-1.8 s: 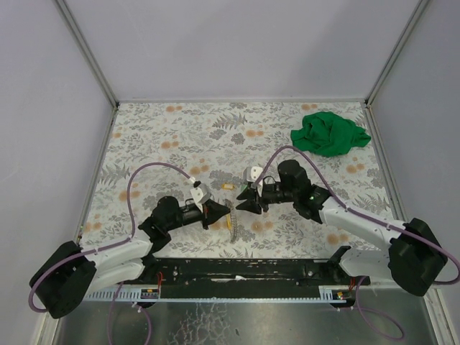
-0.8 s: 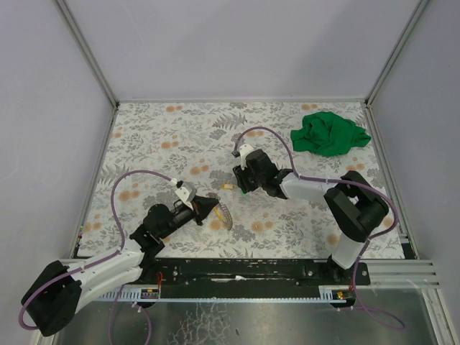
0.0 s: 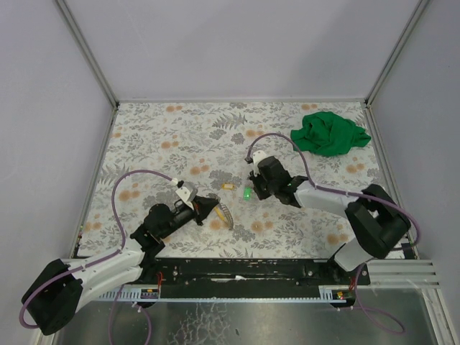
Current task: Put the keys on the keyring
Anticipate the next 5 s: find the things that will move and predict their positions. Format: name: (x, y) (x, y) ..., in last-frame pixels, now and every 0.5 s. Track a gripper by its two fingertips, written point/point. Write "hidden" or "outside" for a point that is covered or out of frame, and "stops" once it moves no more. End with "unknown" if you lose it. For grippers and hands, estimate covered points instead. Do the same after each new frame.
large metal keyring with yellow clasp: (222, 212) (223, 213) (223, 214) (224, 216) (224, 218) (226, 220) stops
key with green tag: (247, 192) (260, 195) hidden hidden hidden hidden hidden (267, 207) (266, 205) (264, 203) hidden
robot's left gripper: (218, 200)/(218, 200) (218, 200)/(219, 201) (219, 202)/(220, 202) (220, 203)/(220, 203) (220, 204)/(221, 205) (221, 206)/(221, 206) stops
robot's right gripper: (256, 190)/(256, 190) (264, 195)/(264, 195) (279, 195)/(279, 195) (267, 207)/(267, 207) (267, 207)/(271, 206) (262, 203)/(265, 201) (261, 200)/(262, 200) (264, 202)/(264, 202) (259, 204)/(259, 204) (257, 201)/(260, 199) (261, 209)/(263, 206)

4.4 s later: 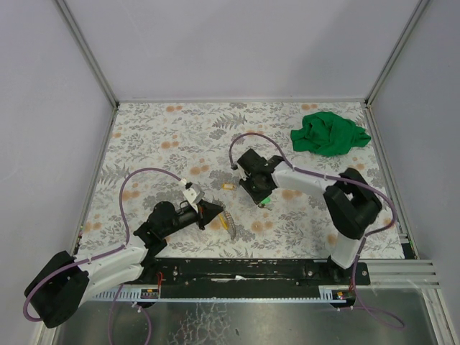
large metal keyring with yellow clasp: (226, 222) (227, 223) (228, 223) (228, 223) (228, 223) (229, 223) (232, 226) (235, 226) (235, 228) stops
key with green tag: (264, 203) hidden hidden hidden hidden hidden hidden hidden (243, 223) stops
robot's left gripper: (223, 208)/(224, 208) (224, 208)/(224, 208) (224, 208)/(224, 208) (224, 208)/(224, 209) (224, 208)/(224, 209) (225, 208)/(225, 208) (230, 215)/(230, 216) (234, 213)/(234, 214) (236, 216)/(236, 217) stops
robot's right gripper: (256, 203)/(259, 200) (261, 209)/(264, 206) (258, 205)/(260, 203) (259, 203)/(260, 201) (258, 202)/(258, 202) (253, 207)/(253, 207) (246, 204)/(246, 204) (245, 210)/(245, 210) (245, 218)/(245, 218) stops

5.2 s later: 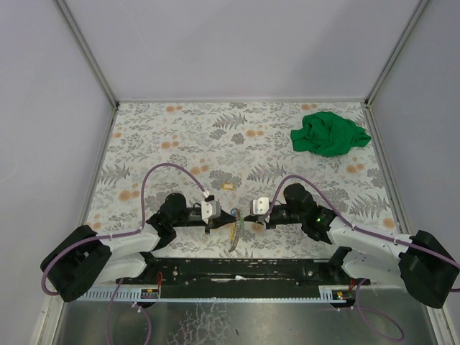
robot's left gripper: (237, 219)/(237, 220) (237, 219)/(237, 220) (237, 219)/(237, 220) (237, 219)/(237, 220) (238, 220)/(238, 221) (238, 220)/(238, 221) (237, 215)/(237, 215) (236, 210)/(236, 211) (234, 206)/(235, 209) (233, 205)/(236, 214) (240, 210)/(241, 216)

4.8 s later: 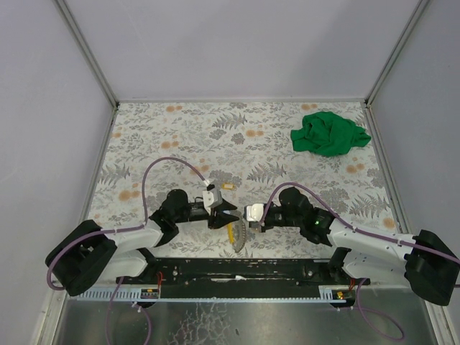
large metal keyring with yellow clasp: (237, 233) (237, 234) (237, 234) (237, 228) (233, 222) (234, 221) (236, 227) (236, 228) (236, 229) (235, 227) (235, 219)
robot's left gripper: (238, 208)/(239, 217) (240, 214)/(241, 218) (240, 216)/(241, 218) (238, 212)/(238, 213) (234, 205)/(234, 205) (232, 204)/(234, 205) (231, 205)/(235, 212) (238, 207)/(240, 216) (240, 215)/(240, 217) (237, 211)/(237, 211) (232, 204)/(232, 204)

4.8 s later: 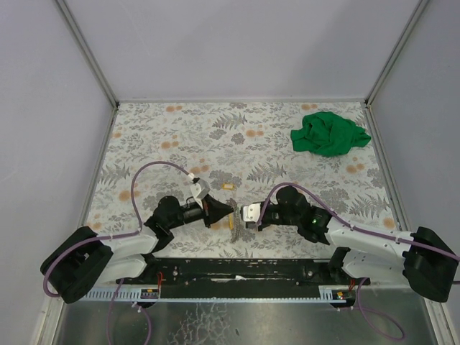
large metal keyring with yellow clasp: (234, 220) (236, 216) (236, 225) (236, 228) (236, 227) (235, 226) (235, 226) (236, 226) (237, 228) (237, 229) (233, 225)
robot's right gripper: (240, 212)/(240, 212) (240, 215)/(240, 215) (243, 212)/(244, 207) (241, 216)/(242, 205) (238, 222)/(239, 210) (233, 225)/(234, 212) (235, 220)/(235, 217) (235, 222)/(236, 214) (234, 219)/(234, 216) (238, 211)/(238, 211) (240, 210)/(240, 210)

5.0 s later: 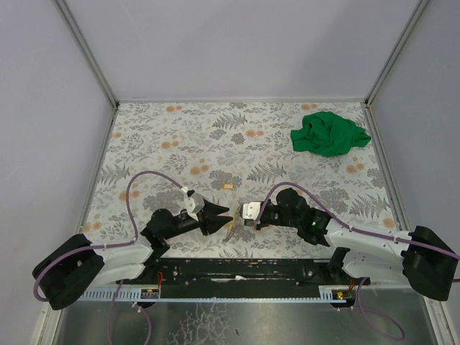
large metal keyring with yellow clasp: (233, 224) (236, 229) (236, 229) (235, 227) (229, 226) (223, 228) (219, 225) (225, 218) (229, 225) stops
key with green tag: hidden hidden hidden hidden (241, 216) (238, 216) (232, 214) stops
robot's left gripper: (230, 209)/(233, 216) (236, 209)/(238, 216) (240, 213)/(241, 219) (241, 214)/(241, 215) (235, 208)/(235, 209) (228, 209)/(228, 210) (225, 205)/(225, 206) (224, 205)/(225, 205) (225, 208)/(225, 209) stops
robot's right gripper: (240, 210)/(240, 210) (241, 213)/(241, 213) (242, 214)/(242, 214) (243, 212)/(243, 212) (242, 209)/(242, 209) (236, 210)/(236, 210) (230, 209)/(230, 209) (243, 212)/(244, 207) (242, 221)/(243, 215) (238, 222)/(238, 218) (236, 223)/(235, 218)

